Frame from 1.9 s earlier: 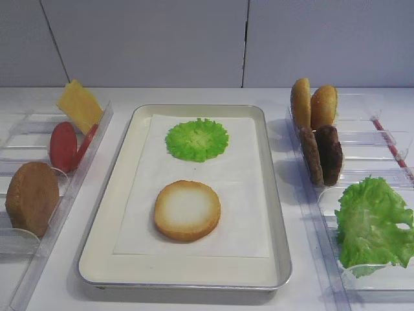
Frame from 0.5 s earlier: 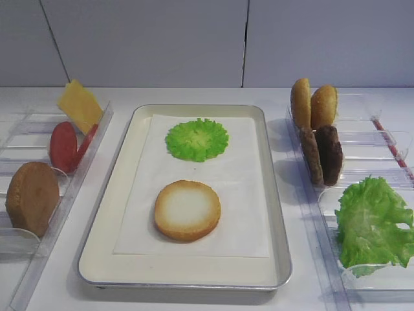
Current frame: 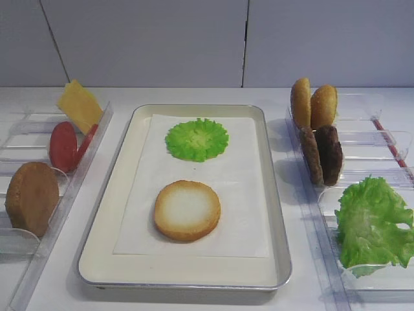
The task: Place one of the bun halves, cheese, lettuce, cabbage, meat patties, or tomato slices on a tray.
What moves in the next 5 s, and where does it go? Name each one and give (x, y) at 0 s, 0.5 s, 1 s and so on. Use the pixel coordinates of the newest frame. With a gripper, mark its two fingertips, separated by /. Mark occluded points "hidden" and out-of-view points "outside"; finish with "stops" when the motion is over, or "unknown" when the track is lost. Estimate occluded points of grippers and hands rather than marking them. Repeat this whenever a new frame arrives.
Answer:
red tomato slice: (85, 146) (85, 146) (85, 146) (82, 146) (79, 143) (89, 118) (100, 84) (130, 114) (164, 156) (187, 188) (191, 197)
robot's left gripper: outside outside/(11, 110) (68, 109)/(93, 114) (79, 140)/(102, 145) (85, 144)/(89, 145) (85, 113)/(87, 114) (103, 65)/(105, 65) (82, 186)/(83, 186) (164, 157)/(165, 156) (177, 190)/(179, 189) (180, 197)/(182, 196)

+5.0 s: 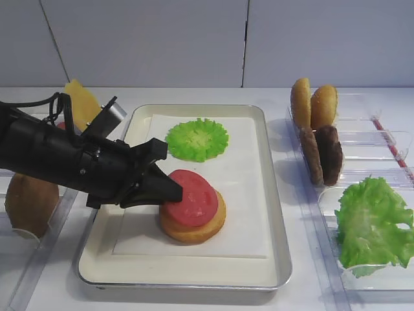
red tomato slice: (190, 198) (202, 195) (201, 197) (197, 200) (195, 200) (194, 201) (195, 204) (196, 206) stops
robot's left gripper: (180, 197)/(182, 196) (192, 192)/(193, 191) (191, 193)/(192, 192) (187, 197)/(188, 196) (184, 197)/(185, 196) (182, 199)/(183, 198) (180, 201)/(181, 200) (182, 208)/(183, 207) (179, 215)/(187, 209) (177, 218)/(188, 209) (177, 219)/(189, 210)

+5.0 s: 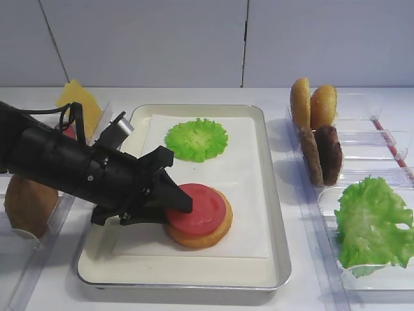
robot's left gripper: (177, 219)/(189, 210) (178, 219)/(190, 209) (176, 222)/(189, 213) (169, 224)/(184, 215) (169, 223)/(183, 213) (161, 222)/(177, 213) (154, 216)/(171, 209) (115, 186)/(135, 184) (19, 190)/(43, 195) outside outside

